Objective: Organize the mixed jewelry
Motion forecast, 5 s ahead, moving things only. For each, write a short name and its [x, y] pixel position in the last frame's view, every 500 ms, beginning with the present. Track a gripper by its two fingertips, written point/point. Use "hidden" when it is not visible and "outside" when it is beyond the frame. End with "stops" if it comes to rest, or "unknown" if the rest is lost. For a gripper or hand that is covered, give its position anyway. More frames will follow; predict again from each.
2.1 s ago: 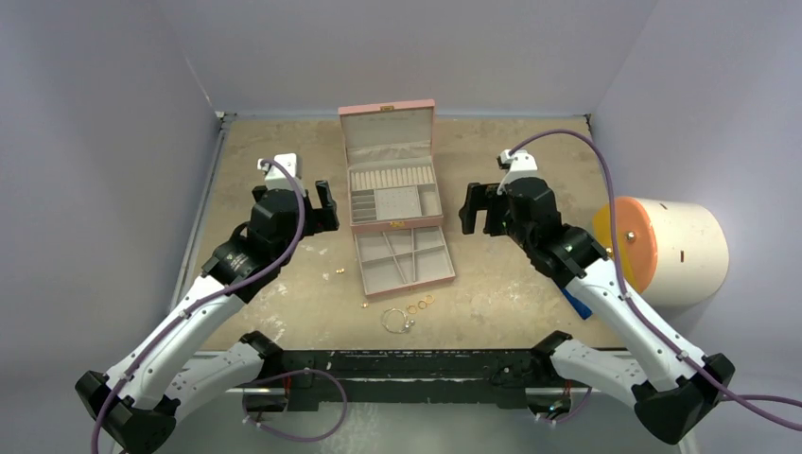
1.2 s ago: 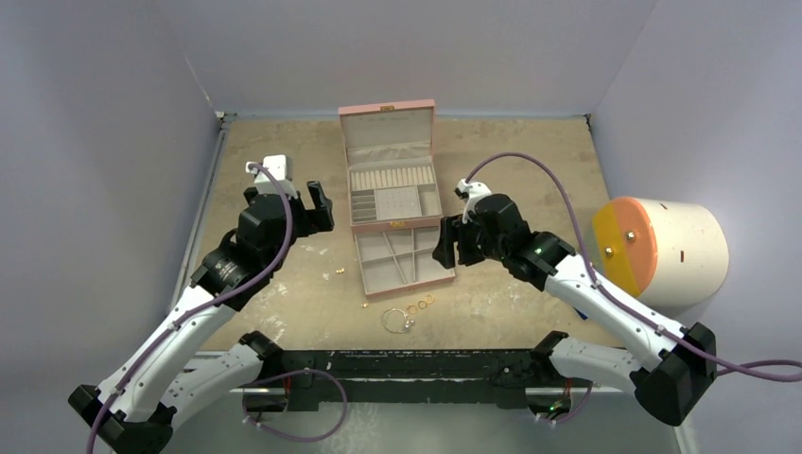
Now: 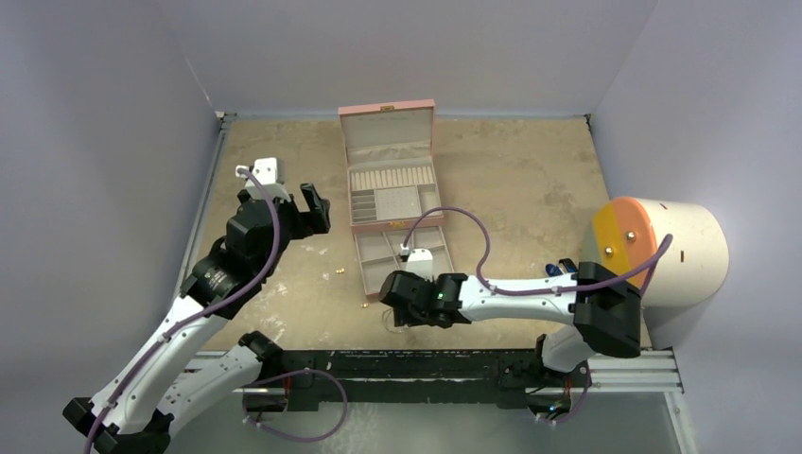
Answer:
silver charm bangle: [396, 321] hidden hidden hidden hidden hidden hidden hidden hidden [382, 275] [381, 275]
robot's right gripper: [398, 315]/[416, 313] [399, 320]/[413, 319] [401, 321]/[414, 321] [404, 324]/[413, 324] [409, 325]/[409, 325] [412, 312]/[413, 312] [407, 275]/[407, 274] [396, 271]/[397, 271] [393, 271]/[394, 271] [392, 275]/[395, 275] [387, 274]/[401, 271]

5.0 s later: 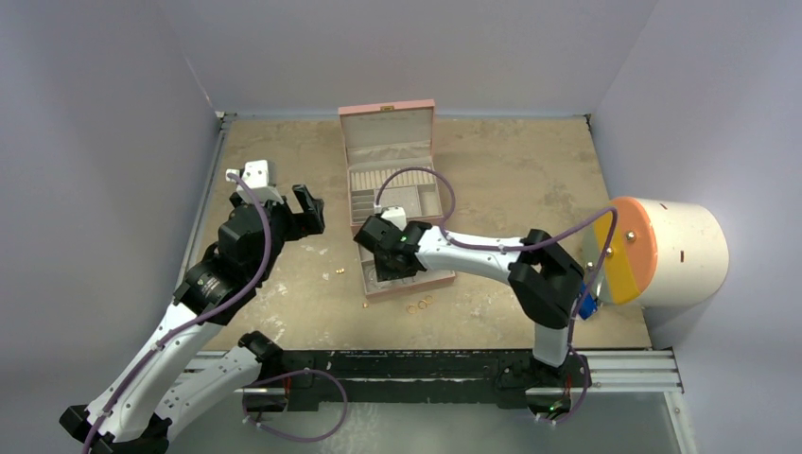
pink drawer with dividers: [403, 260] [403, 260] [403, 260] [403, 260] [403, 259] [403, 258] [401, 253] [399, 241] [397, 228] [396, 218] [394, 213]
silver charm bangle: [381, 275] [381, 275] [381, 275] [381, 275] [381, 274] [379, 273] [375, 266] [376, 255] hidden hidden hidden
robot's right gripper: [386, 274]/[401, 271] [407, 282]/[421, 279] [403, 286]/[415, 283] [405, 290]/[416, 288] [408, 290]/[415, 289] [407, 288]/[408, 288] [403, 282]/[404, 282] [403, 265]/[403, 265] [396, 250]/[400, 250] [393, 240]/[398, 239] [388, 228]/[393, 227]

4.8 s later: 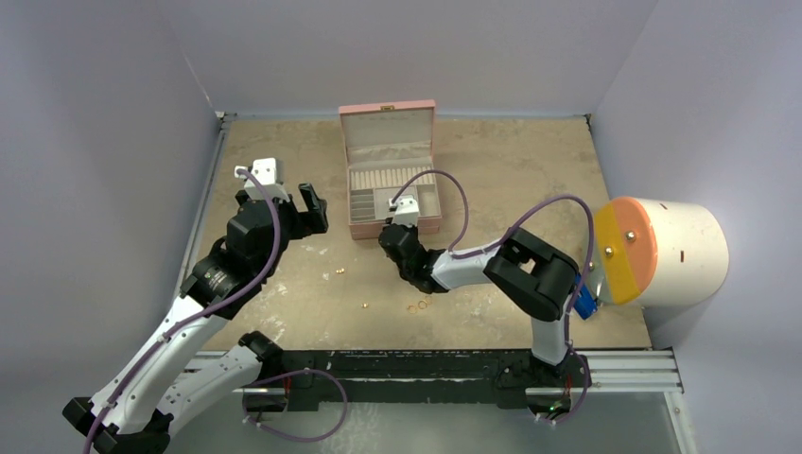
pink jewelry box: [391, 168] [391, 167] [391, 167] [391, 167] [391, 167] [391, 167] [395, 171] [404, 183] [414, 198] stops
pink drawer with dividers: [395, 214] [392, 211] [392, 211] [392, 211] [392, 211] [392, 211] [396, 215] [405, 227] [414, 243] stops
robot's left gripper: [284, 204]/[323, 201] [284, 204]/[324, 201] [284, 204]/[323, 201] [283, 204]/[323, 200] [283, 204]/[322, 200] [283, 204]/[322, 200] [282, 205]/[322, 201] [290, 208]/[328, 204] [314, 241]/[344, 236] [324, 260]/[341, 256] [328, 268]/[339, 266]
robot's right gripper: [391, 232]/[396, 231] [385, 227]/[391, 226] [394, 220]/[404, 218] [428, 196]/[443, 195] [432, 196]/[446, 196] [434, 200]/[439, 200] [437, 200]/[437, 200] [452, 224]/[453, 224] [455, 234]/[463, 234] [454, 224]/[471, 225] [460, 225]/[478, 225]

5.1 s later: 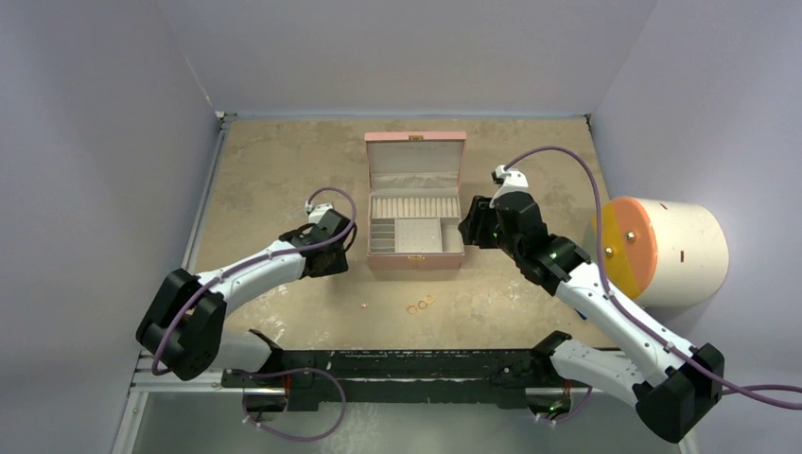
robot's left gripper: [328, 268]/[339, 266] [332, 270]/[340, 268] [334, 269]/[336, 268] [338, 263]/[339, 263] [354, 261]/[355, 261] [381, 252]/[382, 252] [390, 243]/[390, 243] stops
robot's right gripper: [460, 225]/[478, 225] [460, 229]/[477, 229] [459, 231]/[476, 230] [449, 238]/[463, 235] [424, 253]/[433, 238] [414, 269]/[416, 243] [401, 269]/[404, 241] [398, 258]/[401, 236] [392, 258]/[393, 241] [390, 255]/[391, 245] [391, 250]/[391, 250]

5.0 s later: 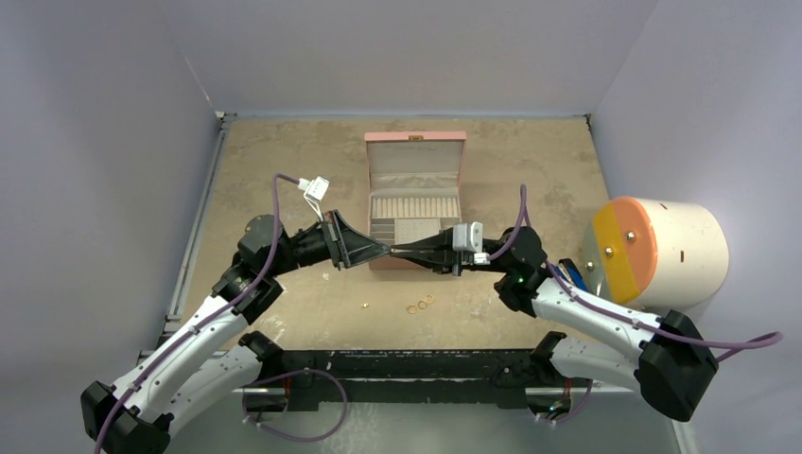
small gold stud earring: [390, 250] [398, 232] hidden hidden hidden hidden hidden hidden hidden hidden [421, 236]
robot's left gripper: [388, 248]/[389, 248] [369, 238]/[381, 240] [339, 217]/[360, 223] [317, 200]/[346, 206] [308, 203]/[339, 207] [308, 206]/[339, 210] [308, 206]/[339, 210] [308, 206]/[339, 210] [308, 206]/[339, 210] [308, 206]/[339, 210] [316, 217]/[346, 219]
robot's right gripper: [391, 250]/[391, 250] [398, 230]/[398, 229] [424, 220]/[424, 220] [437, 237]/[437, 237] [425, 234]/[426, 234] [422, 235]/[423, 235] [423, 232]/[423, 232] [423, 235]/[423, 235] [422, 236]/[422, 236] [415, 235]/[425, 230] [419, 220]/[429, 215]

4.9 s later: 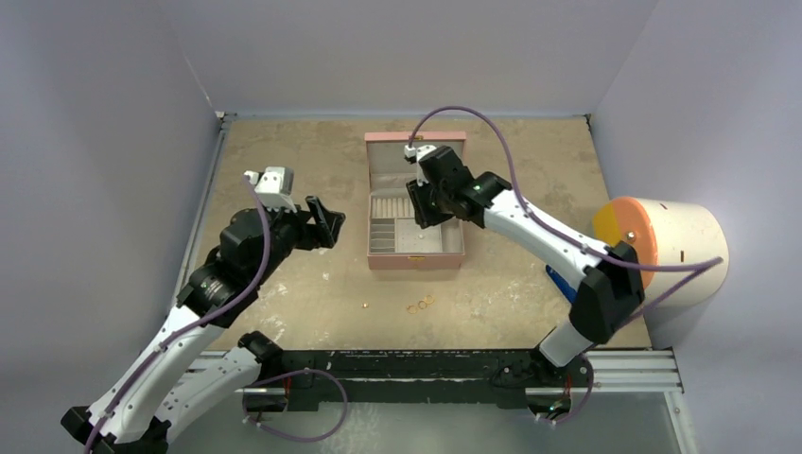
small gold stud earring: [365, 305] [365, 305] hidden hidden hidden hidden hidden hidden hidden [411, 285] [415, 279]
robot's left gripper: [312, 212]/[344, 215] [340, 261]/[364, 261] [357, 294]/[375, 296] [362, 296]/[373, 299] [363, 297]/[369, 299] [364, 300]/[369, 301] [365, 302]/[367, 302] [365, 297]/[366, 298] [380, 274]/[382, 274] [406, 283]/[407, 283] [414, 277]/[415, 277]
robot's right gripper: [417, 220]/[427, 215] [427, 236]/[437, 231] [426, 245]/[435, 238] [430, 249]/[439, 242] [430, 249]/[439, 242] [430, 249]/[439, 242] [430, 249]/[439, 242] [429, 252]/[437, 245] [419, 268]/[425, 256] [416, 286]/[416, 266] [415, 291]/[414, 271]

